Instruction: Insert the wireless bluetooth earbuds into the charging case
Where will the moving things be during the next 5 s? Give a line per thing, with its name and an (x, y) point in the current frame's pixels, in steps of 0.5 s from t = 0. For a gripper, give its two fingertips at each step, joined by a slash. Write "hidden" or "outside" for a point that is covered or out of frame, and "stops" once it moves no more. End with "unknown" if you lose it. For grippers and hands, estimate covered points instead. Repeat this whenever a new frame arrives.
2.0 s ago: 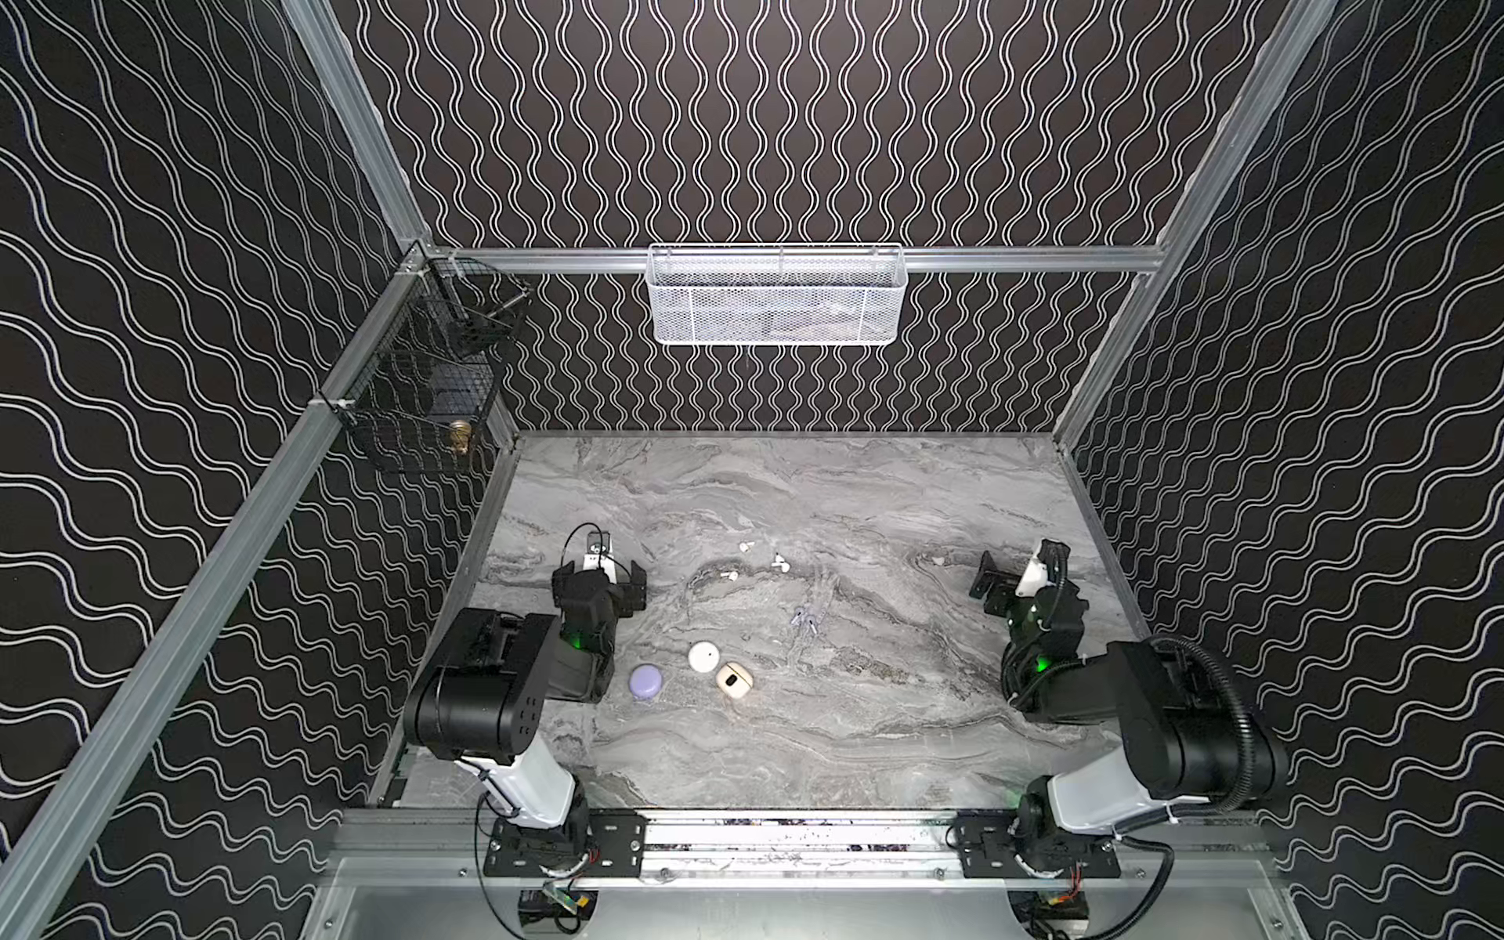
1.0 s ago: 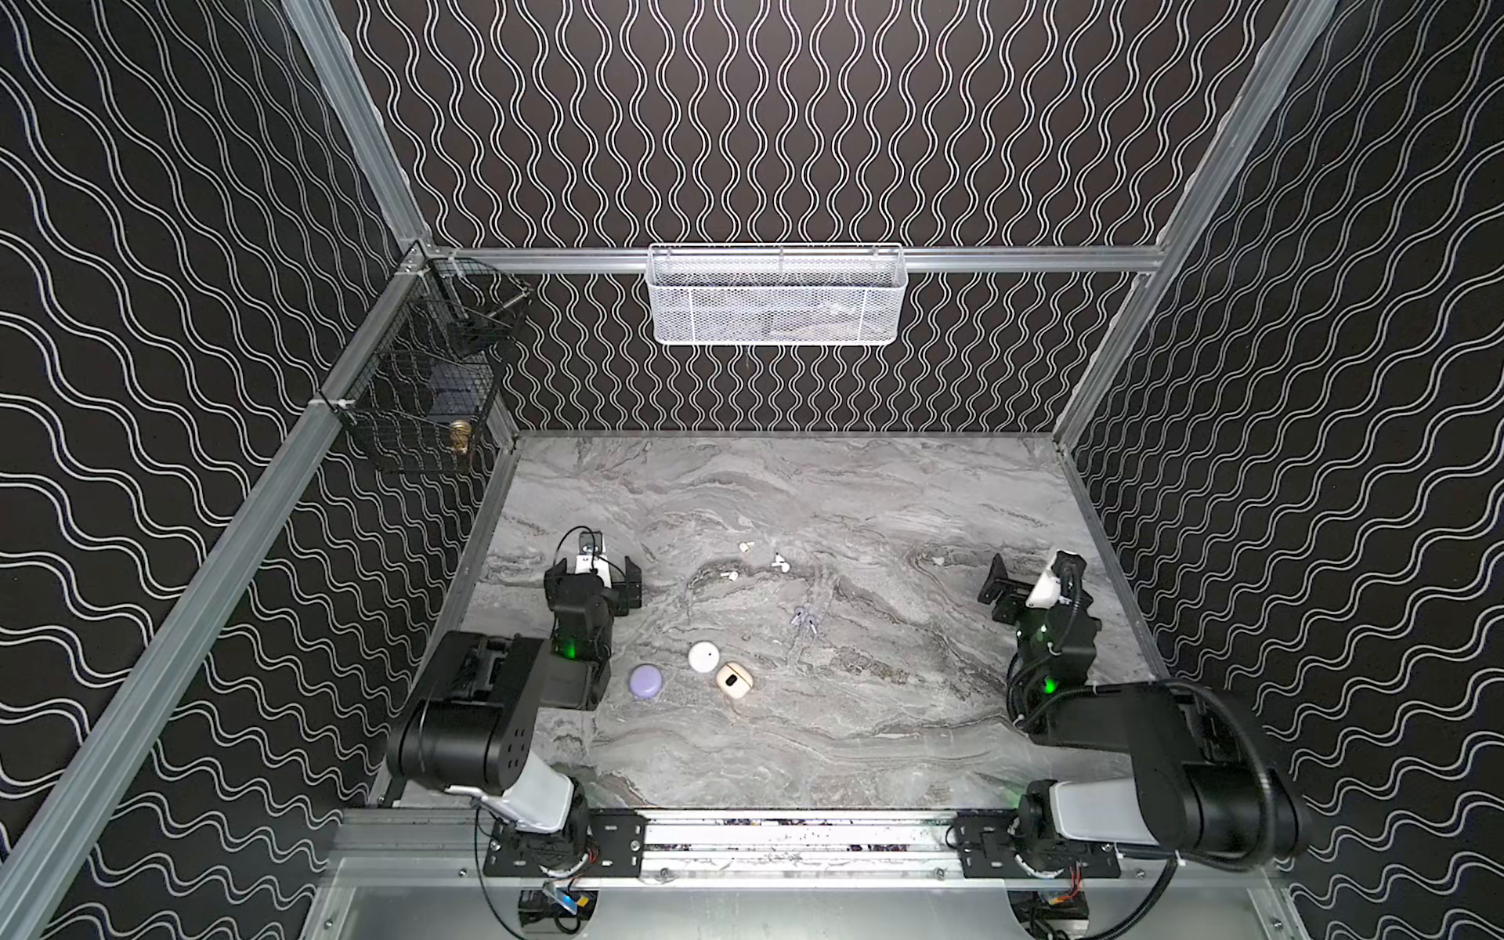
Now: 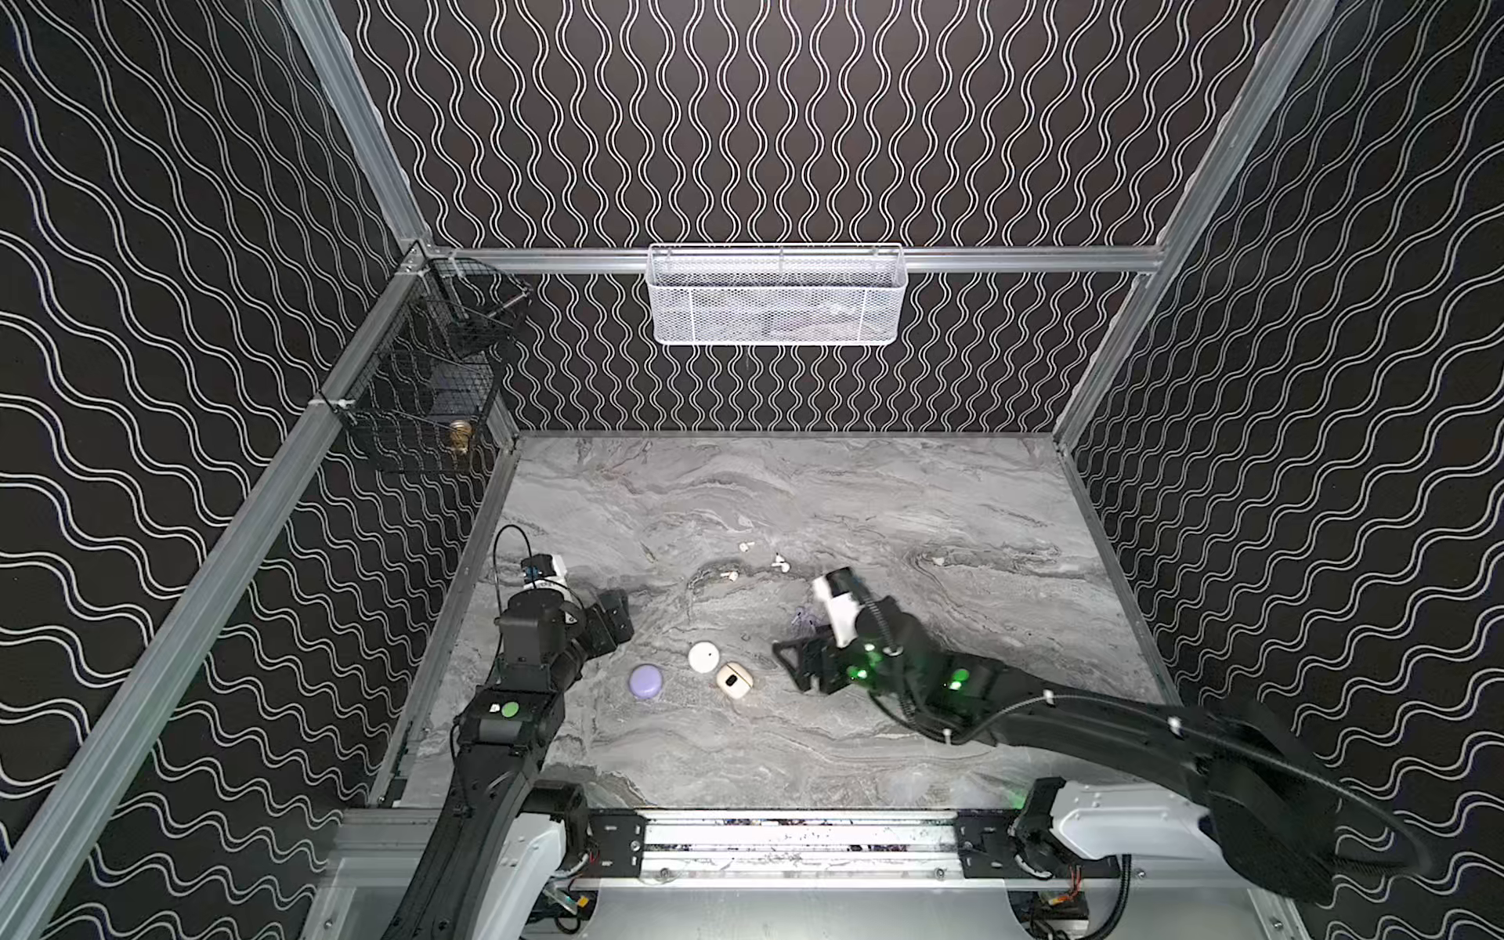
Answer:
cream earbud charging case: (733, 679) (733, 679) (733, 679) hidden hidden (757, 609) (757, 580) (752, 590) stops
robot's left gripper: (573, 612)/(623, 593) (572, 632)/(622, 614) (572, 633)/(622, 615) (572, 632)/(621, 614) (570, 629)/(617, 611) (607, 592)/(645, 578) (655, 578)/(680, 577) (698, 588)/(720, 596) (727, 599)/(747, 609) (738, 605)/(756, 615) (747, 605)/(759, 612)
robot's right gripper: (778, 644)/(819, 626) (731, 702)/(769, 670) (723, 697)/(753, 667) (724, 693)/(749, 668) (737, 695)/(755, 676) (747, 625)/(765, 599) (751, 593)/(768, 565) (745, 604)/(758, 574) (745, 616)/(757, 585) stops

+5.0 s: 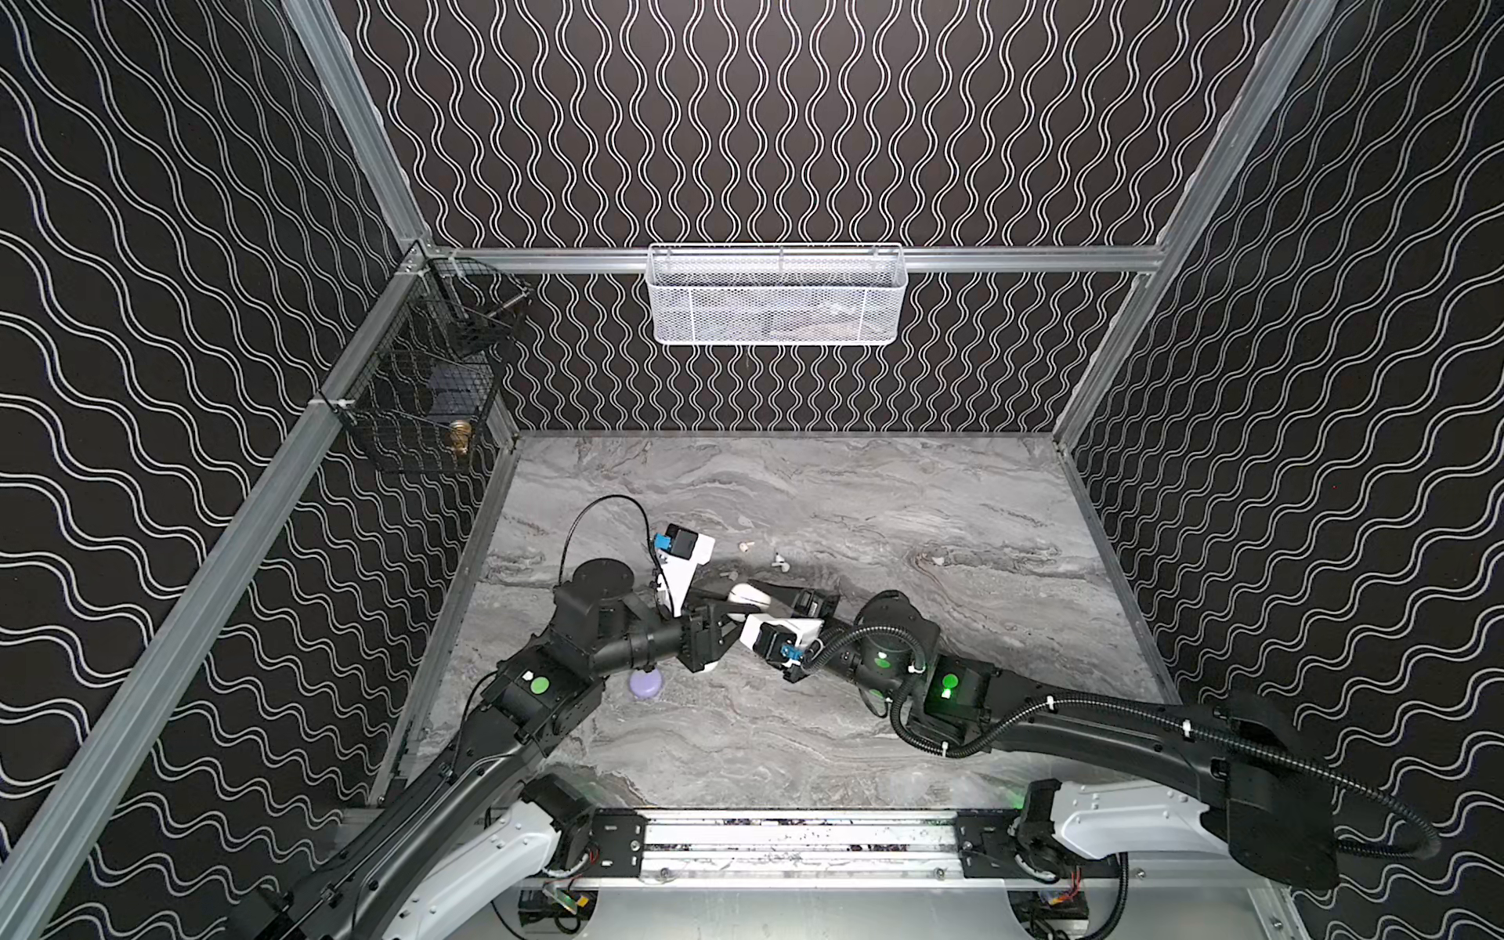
cream earbud charging case: (747, 595) (747, 593) (759, 592) (746, 611) (747, 622) (752, 629) (757, 637) (743, 590) (719, 583) (707, 578) (705, 576)
robot's left gripper: (747, 605)/(759, 612) (744, 602)/(758, 611) (759, 605)/(762, 607) (739, 595)/(746, 604) (752, 640)/(756, 653) (753, 641)/(757, 655) (751, 643)/(755, 656) (739, 601)/(746, 612) (718, 591)/(726, 599) (705, 585)/(715, 592) (703, 581)/(713, 588)
robot's right gripper: (737, 615)/(748, 584) (737, 611)/(749, 580) (738, 624)/(758, 575) (793, 629)/(825, 578) (774, 641)/(793, 595) (763, 648)/(780, 601) (768, 623)/(786, 586) (800, 547)/(834, 517) (834, 528)/(874, 525) (784, 544)/(815, 540) (765, 557)/(805, 550)

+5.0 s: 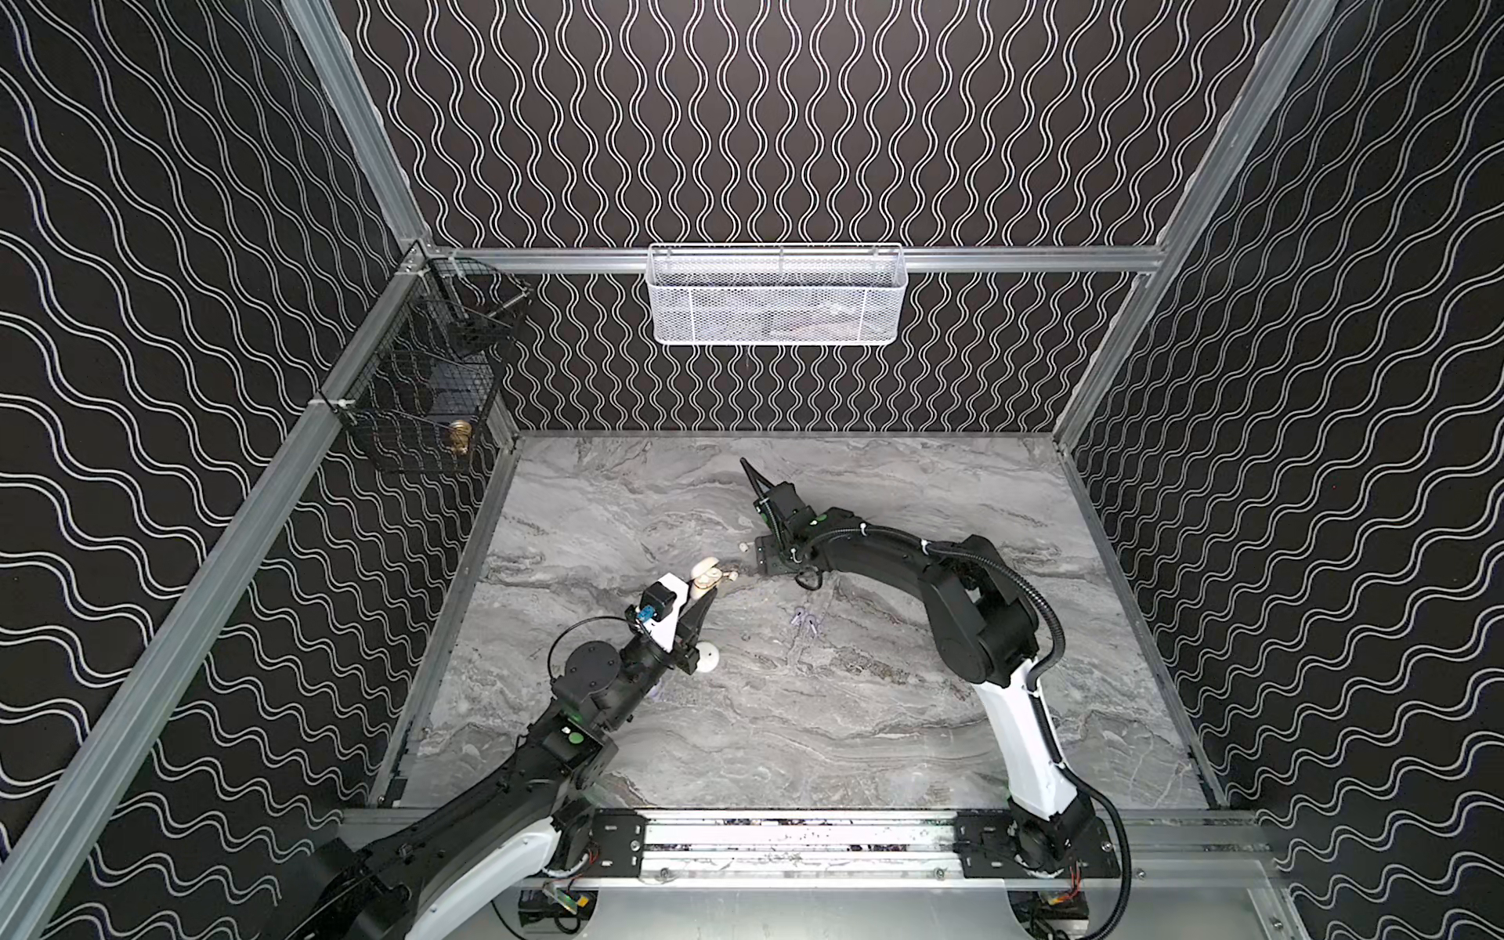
robot's right gripper: (765, 558)/(805, 550) (784, 568)/(823, 559) (803, 568)/(839, 561) (798, 566)/(831, 558) (791, 564)/(816, 555) (784, 569)/(811, 555) (786, 577)/(808, 565) (793, 564)/(813, 556) (766, 550)/(789, 540) (736, 538)/(763, 527) (730, 546)/(754, 536)

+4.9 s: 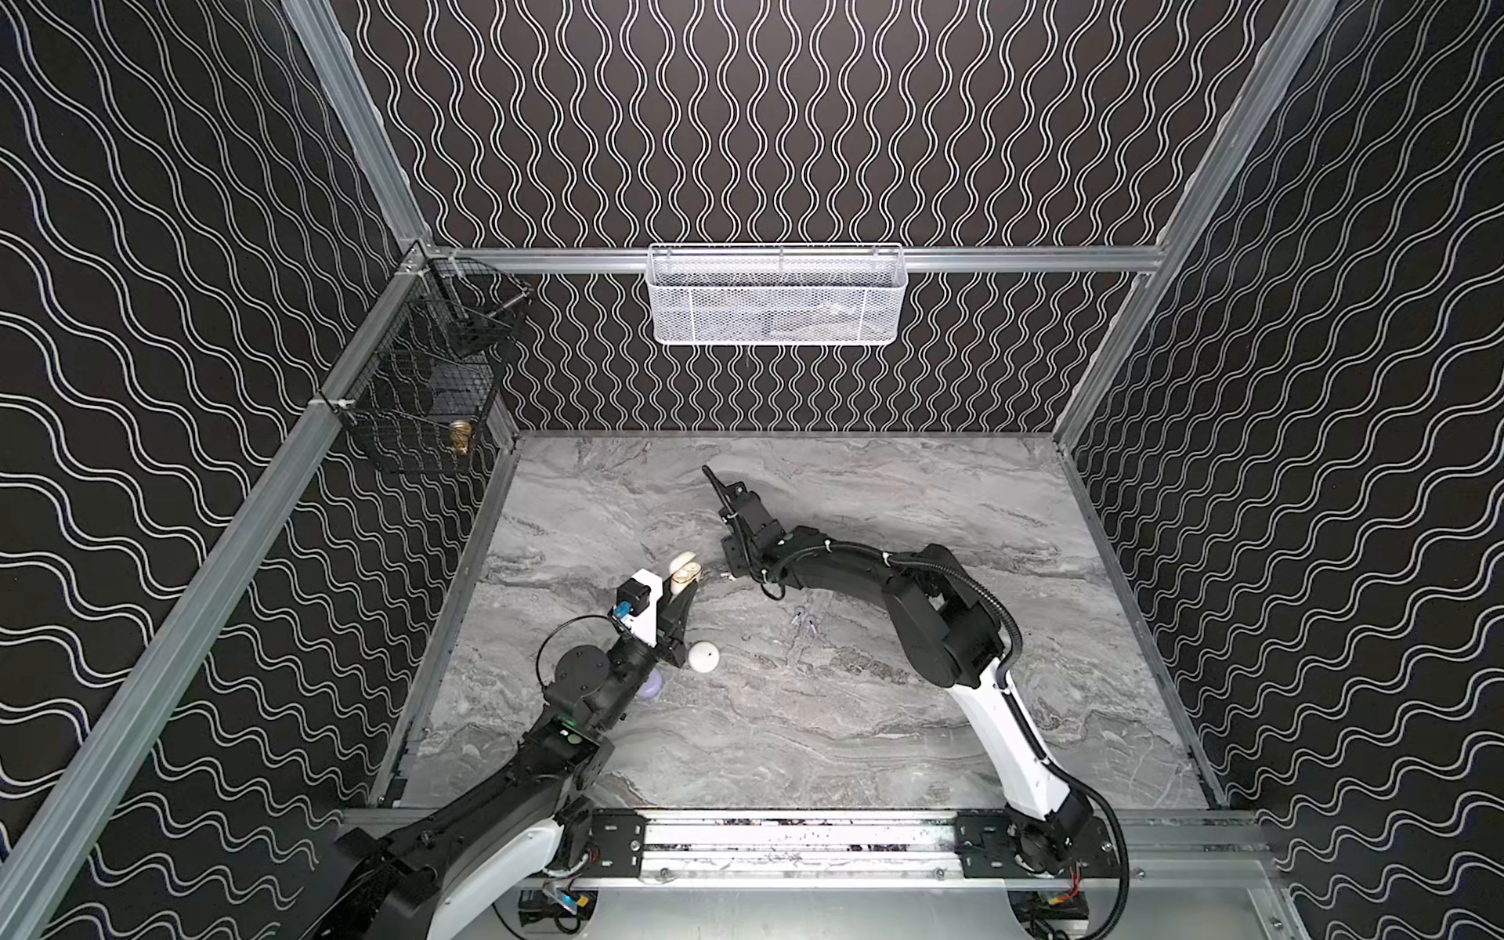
cream earbud charging case: (681, 569) (684, 569) (686, 571) (686, 576) (689, 573) (689, 576) (689, 576) (689, 576) (689, 576) (699, 580) (723, 593)
robot's left gripper: (682, 576)/(692, 581) (684, 578)/(694, 583) (685, 579)/(695, 584) (682, 578)/(692, 583) (684, 577)/(694, 583) (685, 577)/(695, 583) (685, 577)/(695, 583) (685, 578)/(695, 583) (685, 577)/(695, 583) (686, 579)/(696, 584) (720, 593)/(728, 601)
robot's right gripper: (731, 547)/(756, 536) (736, 543)/(749, 537) (752, 568)/(763, 563) (741, 616)/(762, 605) (754, 593)/(777, 585) (733, 589)/(753, 583) (752, 586)/(764, 583) (790, 577)/(791, 577) (764, 579)/(764, 579) (757, 567)/(765, 565) (794, 599)/(816, 573)

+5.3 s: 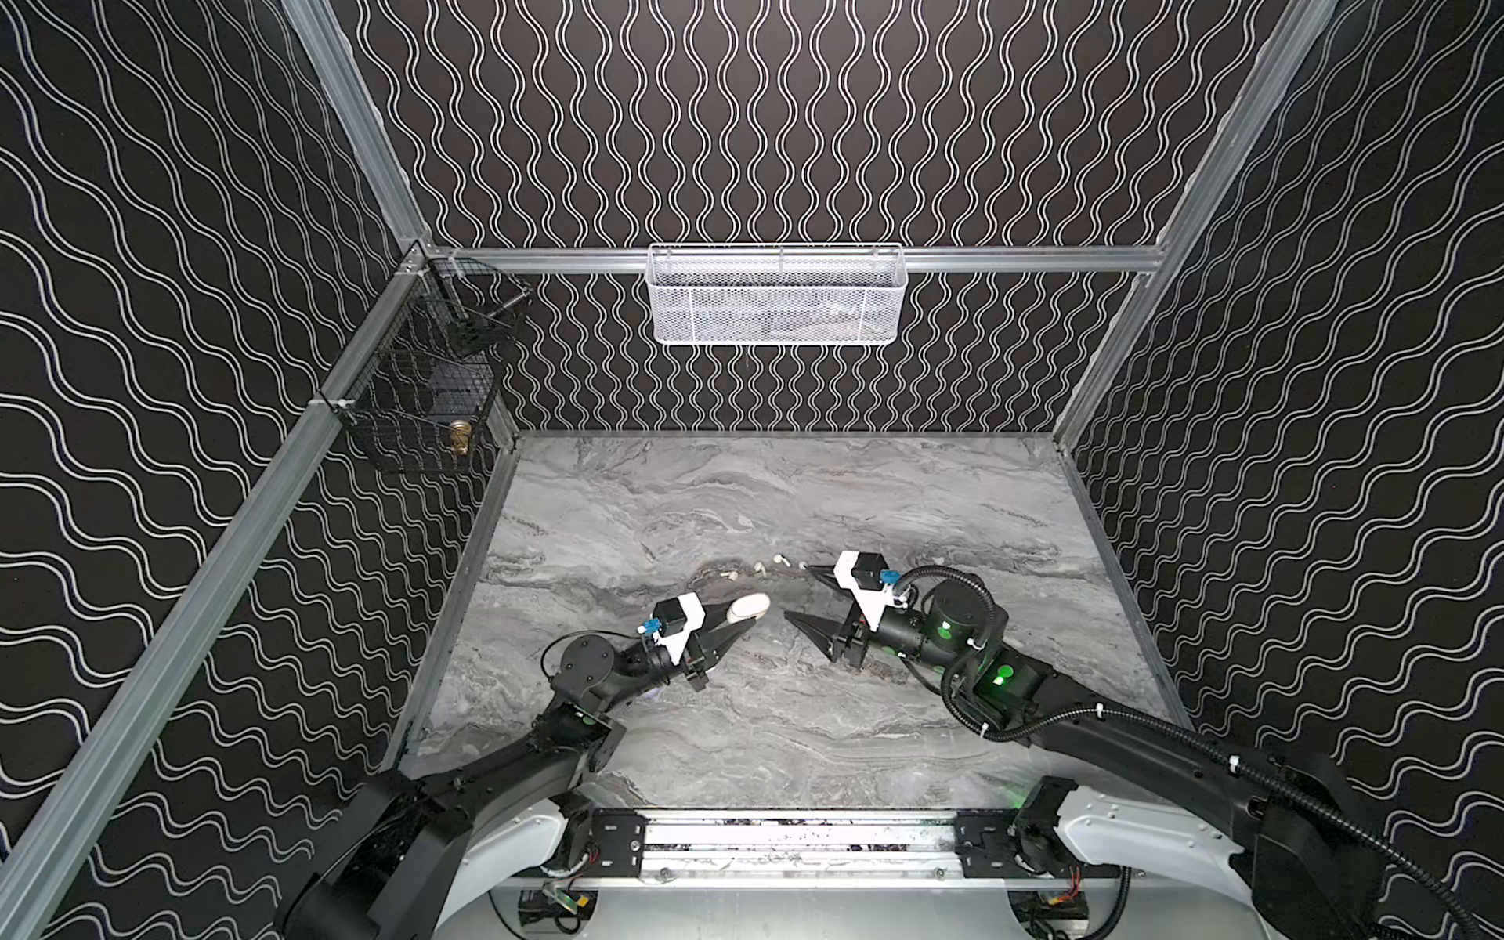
cream earbud charging case: (747, 609) (756, 609) (760, 608) (757, 606) (744, 591) (743, 587) (745, 585) (743, 576) (698, 564) (689, 564) (684, 564)
robot's left gripper: (746, 606)/(752, 617) (759, 613)/(764, 625) (763, 616)/(767, 628) (756, 608)/(760, 619) (741, 591)/(746, 601) (744, 595)/(749, 605) (745, 592)/(750, 602) (743, 584)/(748, 592) (701, 574)/(708, 579) (689, 571)/(696, 576) (686, 572)/(694, 577)
robot's right gripper: (786, 612)/(806, 570) (762, 617)/(779, 570) (757, 587)/(779, 548) (763, 551)/(794, 516) (782, 580)/(810, 545) (756, 574)/(780, 537) (752, 568)/(776, 533) (773, 524)/(809, 494) (788, 520)/(823, 515) (743, 564)/(772, 553) (744, 568)/(767, 559)

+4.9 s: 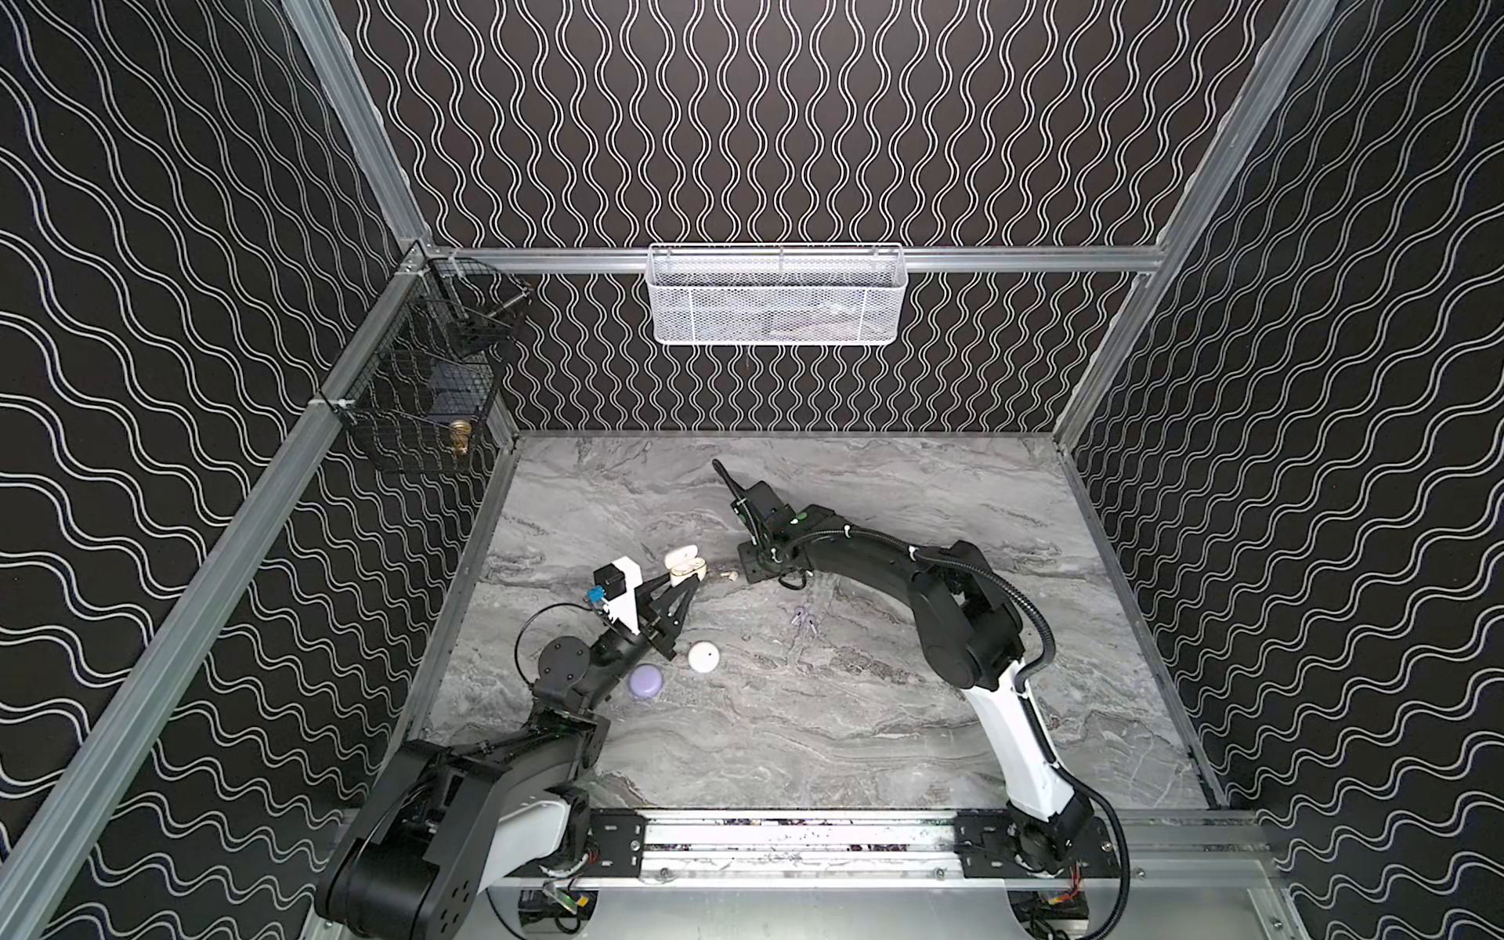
cream earbud charging case: (684, 564) (684, 564) (684, 564) (684, 564) (684, 564) (701, 573) (726, 596) (734, 608) (735, 612) stops
robot's left gripper: (686, 571)/(694, 577) (686, 572)/(694, 577) (686, 572)/(694, 577) (687, 572)/(694, 577) (687, 572)/(695, 578) (699, 577)/(706, 584) (733, 605)/(738, 617) (740, 618)/(745, 631) stops
robot's right gripper: (746, 565)/(771, 556) (745, 564)/(761, 558) (748, 566)/(760, 561) (750, 568)/(764, 563) (757, 568)/(765, 566) (784, 542)/(792, 540) (763, 599)/(770, 594) (752, 605)/(759, 598) stops

